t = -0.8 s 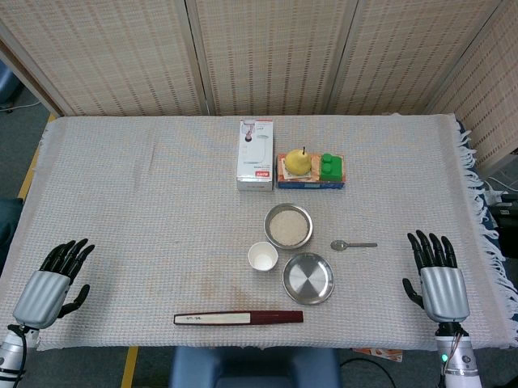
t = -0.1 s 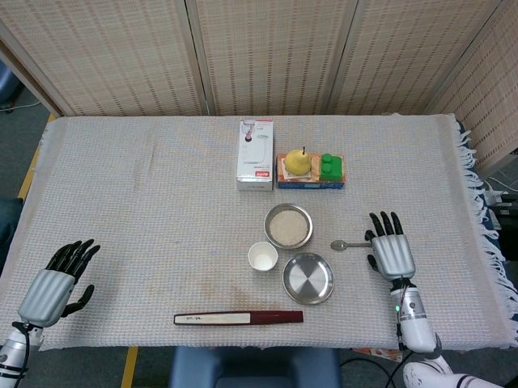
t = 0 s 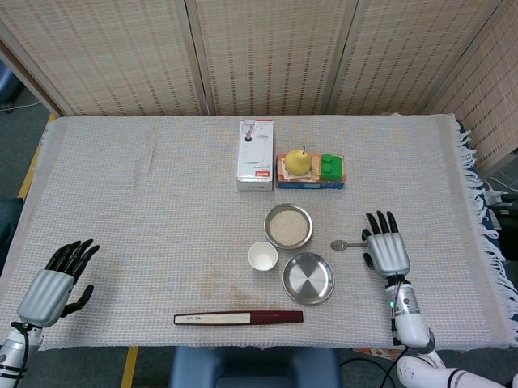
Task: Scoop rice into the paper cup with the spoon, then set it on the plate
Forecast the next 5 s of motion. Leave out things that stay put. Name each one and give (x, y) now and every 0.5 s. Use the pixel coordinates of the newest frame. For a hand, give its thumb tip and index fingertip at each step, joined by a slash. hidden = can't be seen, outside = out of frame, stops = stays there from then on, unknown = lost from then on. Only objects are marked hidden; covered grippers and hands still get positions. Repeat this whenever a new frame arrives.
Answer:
metal spoon: (353, 245) (353, 245) (353, 245) (353, 245) (353, 246) (351, 245) (348, 241) (347, 226) (320, 217) (305, 217) (300, 223)
right robot hand: (366, 255)/(365, 231) (362, 251)/(361, 231) (358, 247)/(356, 231) (356, 248)/(354, 233) (356, 248)/(354, 236) (355, 246)/(352, 235) (352, 243)/(350, 232) (350, 229)/(349, 217) (316, 220)/(312, 207) (296, 221)/(291, 209) (292, 226)/(285, 214)

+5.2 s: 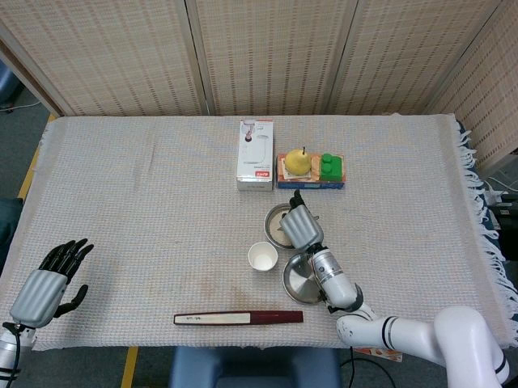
metal spoon: (299, 225) (301, 226) (304, 226) (291, 229) (280, 239) (278, 243) (273, 244) (273, 246) (292, 247) (321, 258) (313, 280)
right robot hand: (291, 227)/(284, 215) (302, 227)/(297, 213) (308, 228)/(303, 213) (296, 232)/(291, 216) (283, 241)/(277, 226) (273, 245)/(266, 234) (268, 249)/(256, 243) (275, 248)/(265, 242) (286, 252)/(279, 243) (318, 261)/(316, 248) (312, 279)/(305, 266)

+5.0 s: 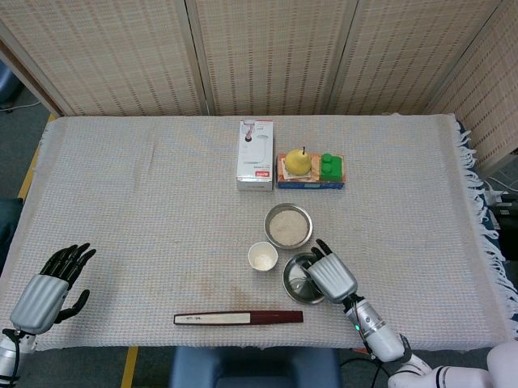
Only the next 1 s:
right robot hand: (312, 279)/(305, 266) (315, 280)/(308, 267) (335, 277)/(319, 245)

